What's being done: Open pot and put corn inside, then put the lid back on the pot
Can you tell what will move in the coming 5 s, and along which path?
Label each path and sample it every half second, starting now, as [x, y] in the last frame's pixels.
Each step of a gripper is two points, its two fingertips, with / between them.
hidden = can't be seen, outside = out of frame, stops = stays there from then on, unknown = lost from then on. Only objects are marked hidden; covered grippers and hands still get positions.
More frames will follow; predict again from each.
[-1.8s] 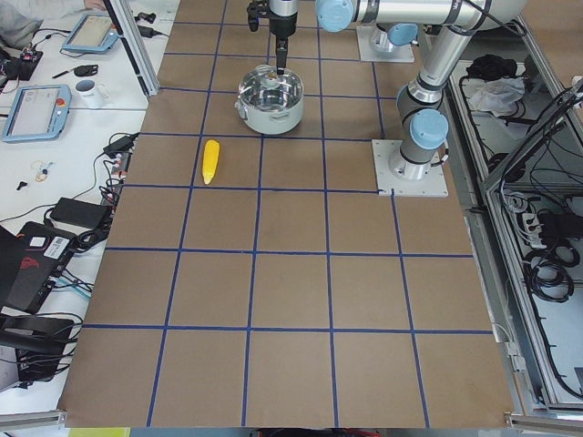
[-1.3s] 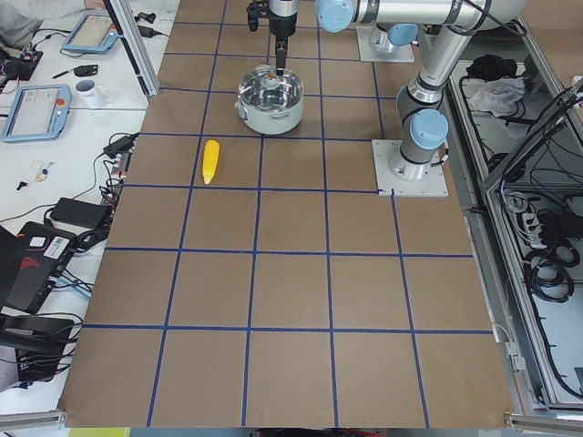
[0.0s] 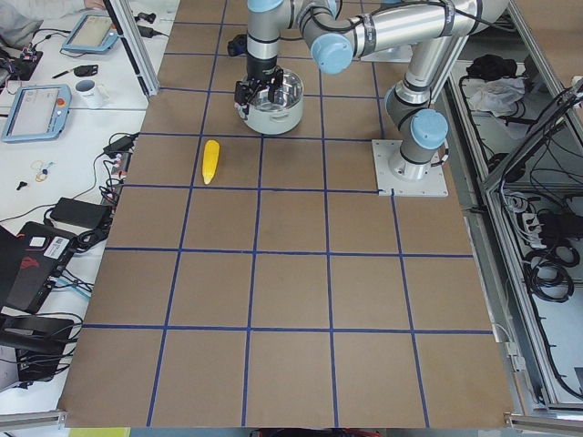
yellow corn cob: [210, 161] [210, 161] [210, 161] [210, 161] [210, 161] [211, 161] [212, 161] [215, 157] [229, 127] [242, 97] [254, 73]
glass pot lid: [271, 87] [271, 87] [271, 87] [271, 87] [270, 85] [267, 57] [263, 28] [260, 4] hidden hidden hidden
robot's left gripper: [234, 124]/[259, 116] [211, 139]/[237, 136] [206, 154]/[232, 152] [199, 162]/[224, 160] [200, 164]/[224, 162] [200, 164]/[224, 163] [204, 167]/[222, 166] [206, 162]/[218, 163] [221, 125]/[233, 125] [239, 83]/[249, 83] [252, 82]/[262, 82]
robot's right gripper: [261, 58]/[267, 49] [264, 77]/[272, 67] [264, 84]/[271, 72] [265, 83]/[271, 73] [267, 82]/[270, 75] [263, 66]/[266, 60] [256, 19]/[259, 13] outside stops

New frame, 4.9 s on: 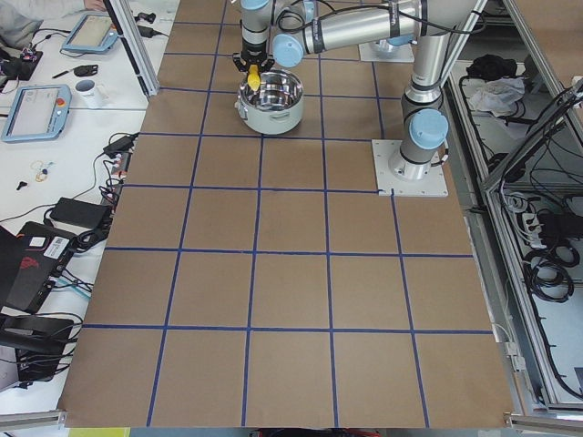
yellow corn cob: [253, 72] [258, 77] [263, 83] [266, 89] [266, 98] [268, 98] stops
glass pot lid: hidden hidden hidden [259, 0] [259, 1] [259, 9] [260, 17] [261, 28] [267, 52] [273, 73] [276, 82]
robot's left gripper: [250, 80]/[259, 80] [260, 88]/[269, 88] [261, 89]/[270, 89] [263, 93]/[272, 93] [257, 94]/[274, 93] [261, 87]/[283, 84] [268, 75]/[291, 68] [263, 59]/[282, 47] [261, 71]/[270, 53] [263, 86]/[264, 66] [263, 87]/[262, 67]
robot's right gripper: outside outside outside outside outside outside outside [260, 19]/[262, 13] [264, 45]/[266, 39] [268, 67]/[271, 62] [273, 76]/[275, 71]

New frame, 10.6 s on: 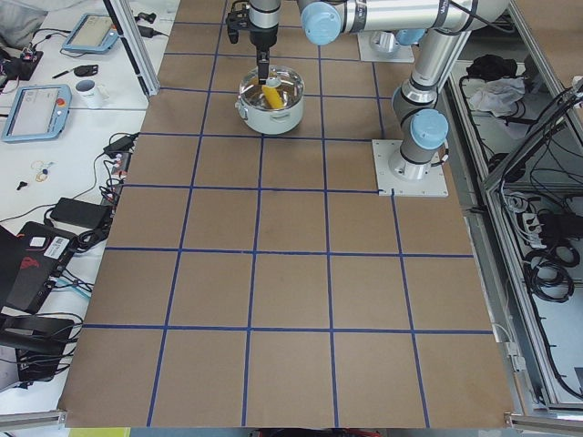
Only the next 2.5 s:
robot's right gripper: [250, 26]/[252, 17] outside outside outside stops

